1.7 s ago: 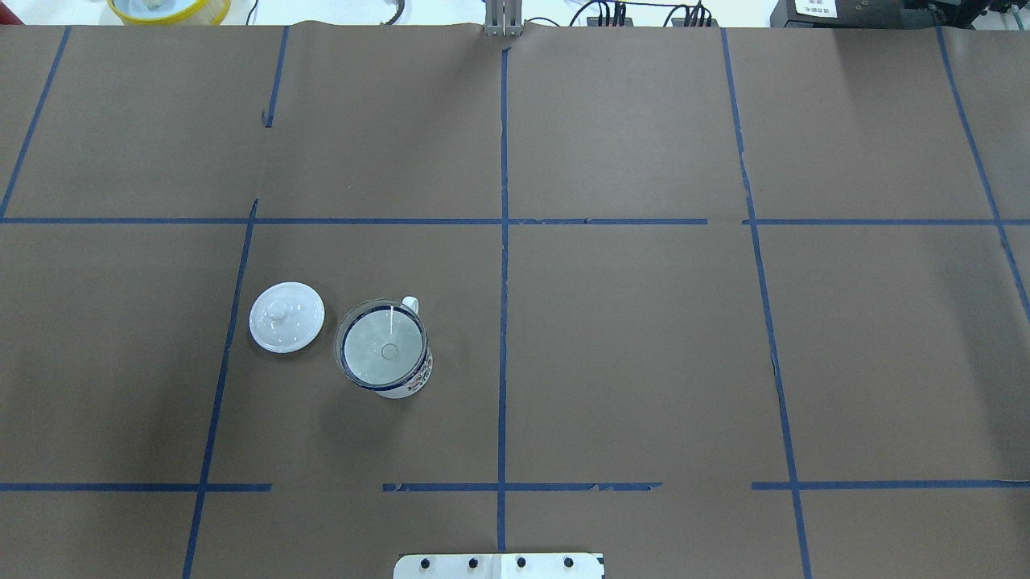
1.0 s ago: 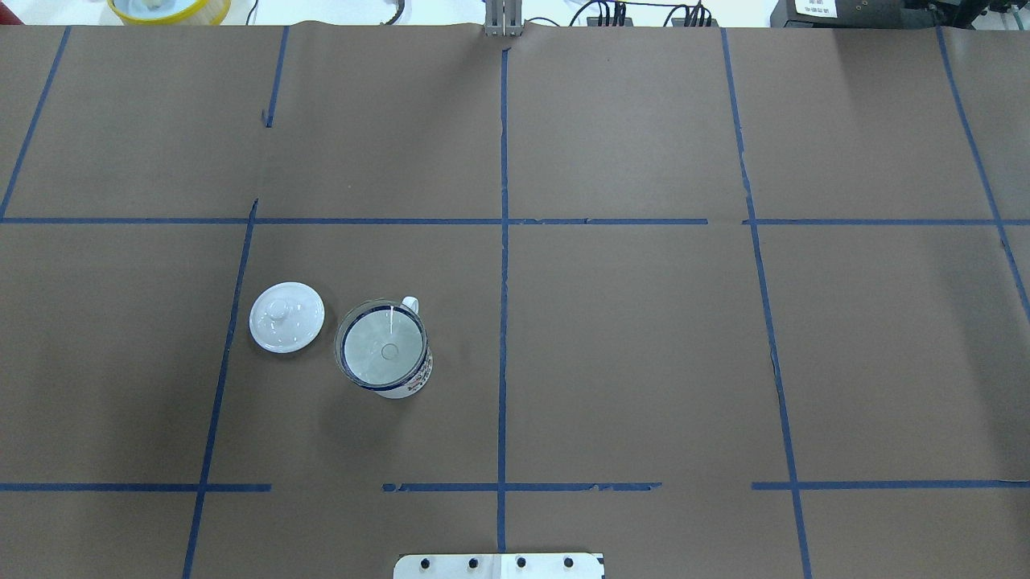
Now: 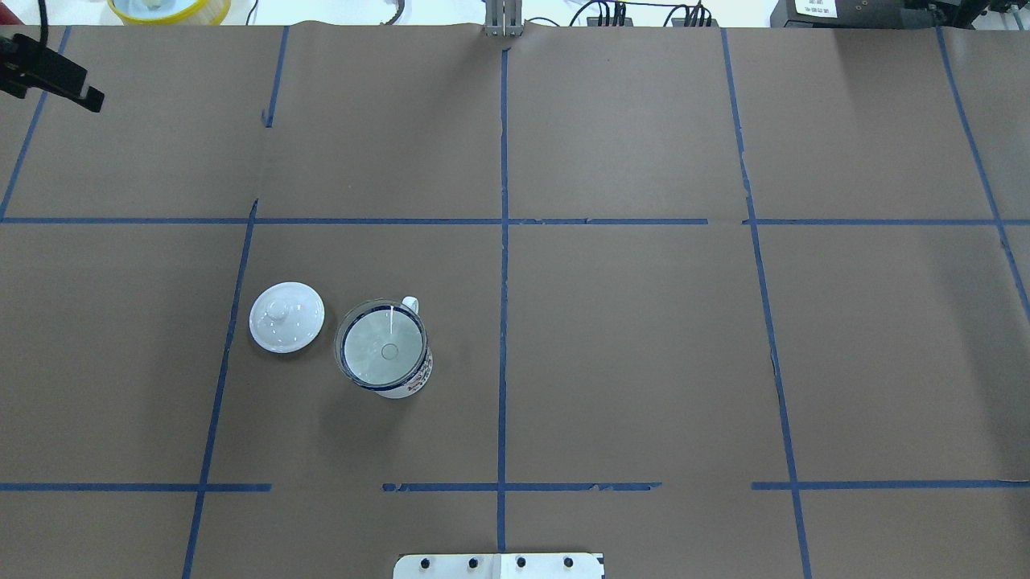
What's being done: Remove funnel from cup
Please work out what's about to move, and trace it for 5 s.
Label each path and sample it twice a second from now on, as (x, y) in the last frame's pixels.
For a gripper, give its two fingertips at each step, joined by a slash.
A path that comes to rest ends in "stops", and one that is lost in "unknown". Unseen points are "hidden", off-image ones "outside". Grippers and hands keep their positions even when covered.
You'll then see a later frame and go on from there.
clear glass funnel: (381, 343) (381, 343) (381, 343) (381, 343) (381, 343) (381, 343) (381, 343) (381, 343) (380, 343) (376, 345) (357, 345)
robot's left gripper: (30, 93)/(98, 107) (219, 168)/(290, 179) (342, 246)/(416, 256) (384, 270)/(459, 281) (408, 290)/(485, 299) (422, 322)/(496, 329) (388, 343)/(459, 351) (388, 346)/(453, 353) (403, 346)/(451, 351) (410, 350)/(418, 351) (407, 349)/(409, 349)

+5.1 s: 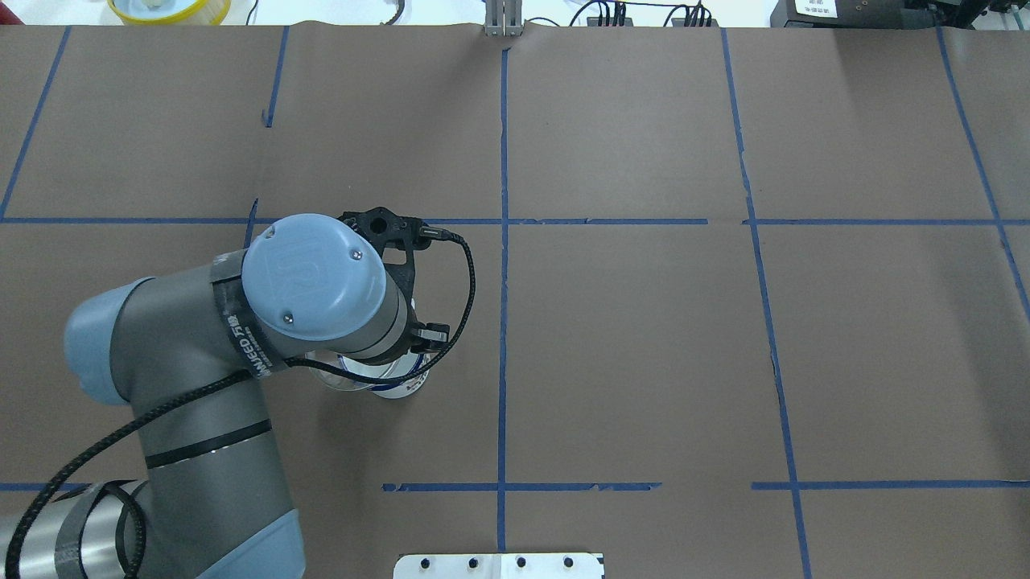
clear glass funnel: (349, 344) (329, 248) (322, 163) (330, 113) (317, 123) (332, 158) (335, 166) stops
robot's left gripper: (400, 343)/(403, 344) (357, 245)/(360, 245) (373, 133)/(375, 132) (352, 70)/(353, 68) (320, 82)/(321, 80) (339, 126)/(339, 124) (340, 134)/(341, 132) (334, 141)/(341, 116) (324, 159)/(351, 112) (298, 218)/(346, 185) (272, 252)/(331, 235)

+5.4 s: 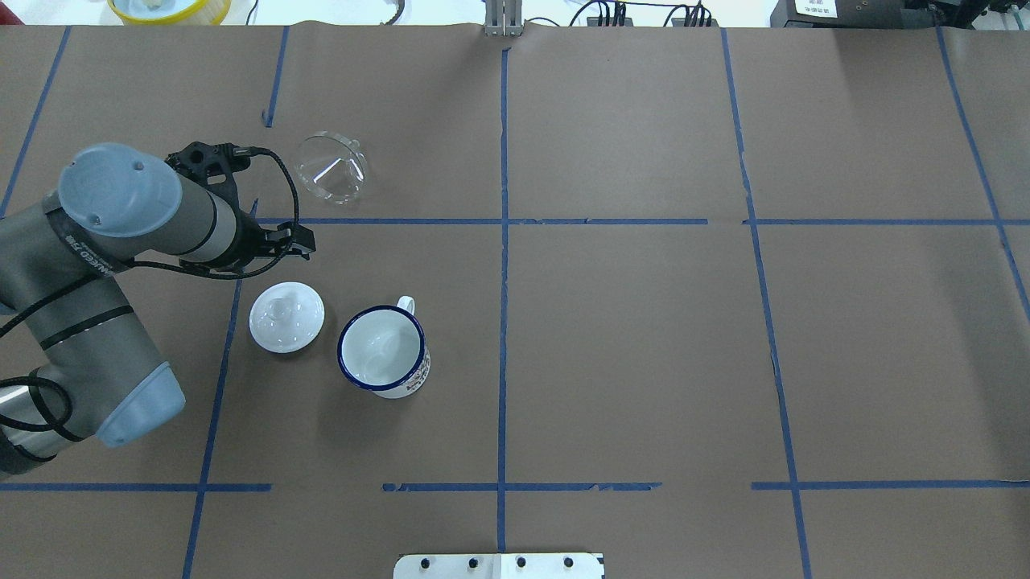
white round lid: (286, 317) (286, 317) (286, 317) (286, 317) (286, 315) (286, 314) (274, 304) (283, 297) (327, 307) (377, 324) (380, 331)
robot's left gripper: (245, 265)/(306, 254) (237, 279)/(296, 269) (250, 298)/(305, 290) (262, 309)/(309, 303) (270, 309)/(300, 305) (270, 308)/(293, 305) (256, 299)/(281, 296) (248, 282)/(278, 277) (316, 299)/(346, 291) (357, 311)/(385, 304) (358, 320)/(385, 312)

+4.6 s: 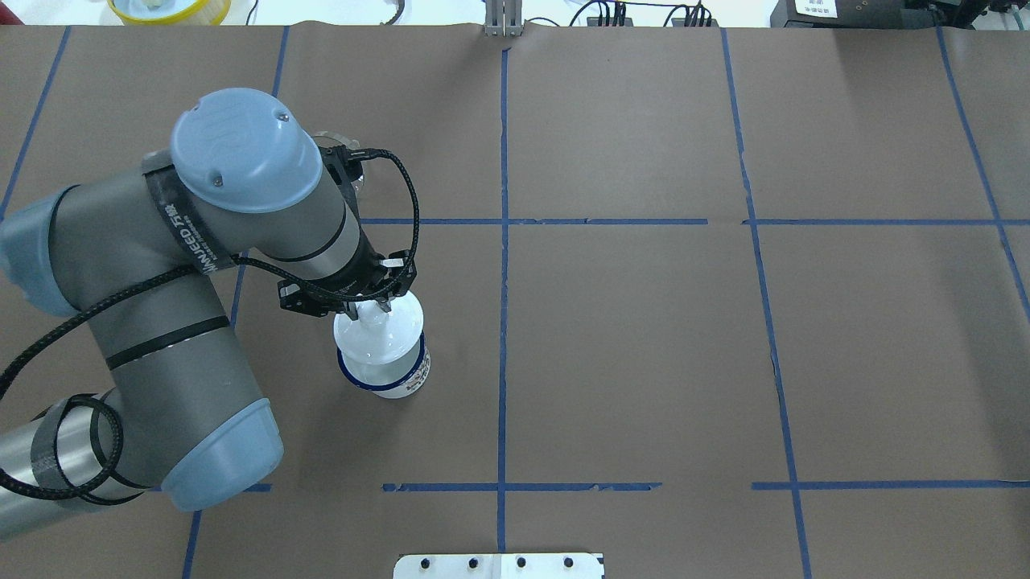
white round lid: (378, 325) (381, 332) (384, 342) (379, 352) stops
robot's left gripper: (357, 312)/(385, 305) (358, 321)/(385, 313) (363, 331)/(389, 323) (358, 342)/(385, 335) stops

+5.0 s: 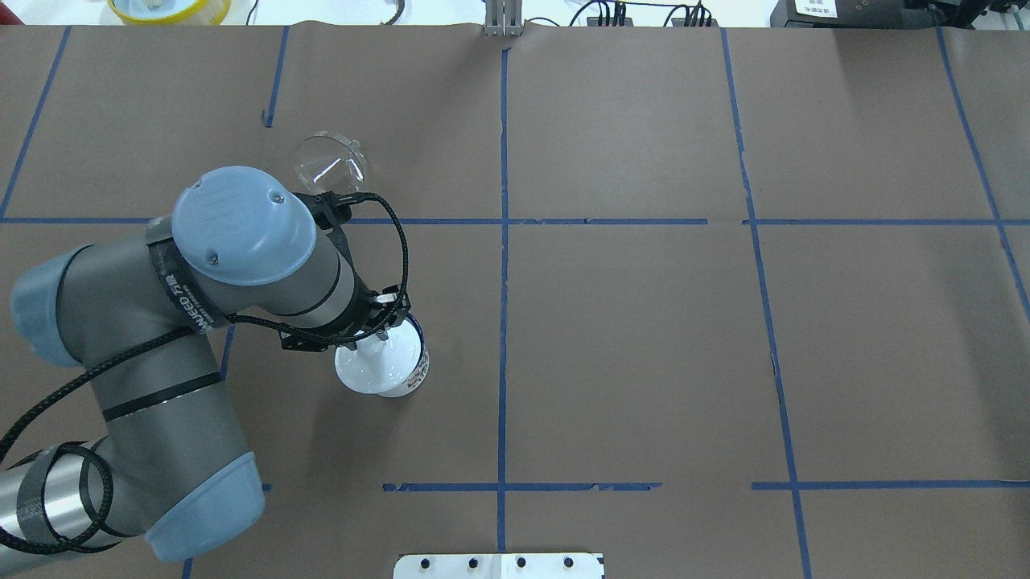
robot's left gripper: (356, 341)/(382, 333) (355, 341)/(381, 332) (354, 339)/(380, 330) (354, 337)/(381, 328) (356, 335)/(382, 327) (331, 331)/(396, 310) (326, 323)/(395, 301) (353, 311)/(422, 285) (394, 304)/(459, 276) (409, 315)/(472, 287) (413, 327)/(476, 301)

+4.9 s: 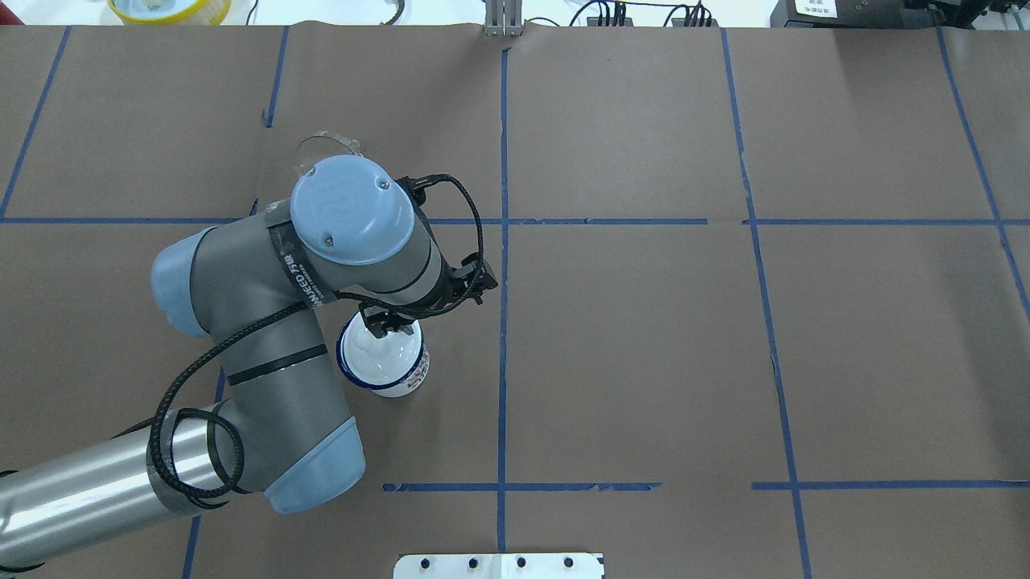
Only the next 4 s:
robot's left gripper: (413, 326)/(476, 299) (415, 329)/(477, 303) (416, 328)/(479, 302) (414, 323)/(478, 297) (334, 242)/(404, 234) (184, 149)/(253, 152) outside/(7, 140) outside outside

